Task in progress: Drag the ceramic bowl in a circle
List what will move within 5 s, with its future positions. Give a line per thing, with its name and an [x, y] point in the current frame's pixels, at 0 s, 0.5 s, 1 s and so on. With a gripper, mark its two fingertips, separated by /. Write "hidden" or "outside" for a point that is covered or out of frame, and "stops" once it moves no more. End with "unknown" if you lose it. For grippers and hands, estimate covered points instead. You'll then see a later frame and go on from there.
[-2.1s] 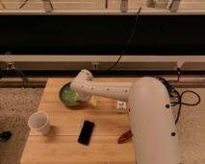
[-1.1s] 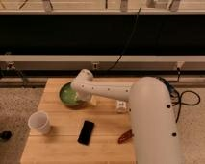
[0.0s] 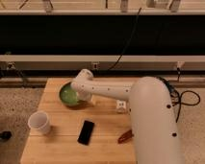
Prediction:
green ceramic bowl: [73, 94] [73, 94] [74, 95] [75, 95] [76, 96] [77, 98] [77, 99] [76, 101] [75, 104] stops
robot's right gripper: [93, 106]/[78, 102] [89, 104]/[82, 102] [87, 102]/[85, 101] [89, 102]/[86, 101] [90, 101]/[88, 101] [91, 103]/[89, 102] [93, 104]/[91, 103] [91, 106]/[88, 106] [91, 108]/[89, 108] [92, 107]/[90, 107] [93, 106]/[91, 106]

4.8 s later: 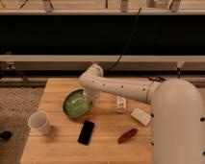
robot's right gripper: [92, 106]/[90, 106] [92, 106]/[90, 106] [91, 107]/[89, 107] [91, 105]/[89, 105] [90, 105]/[88, 106] [90, 106]/[88, 106] [92, 106]/[90, 106] [93, 105]/[91, 105] [95, 104]/[93, 105] stops

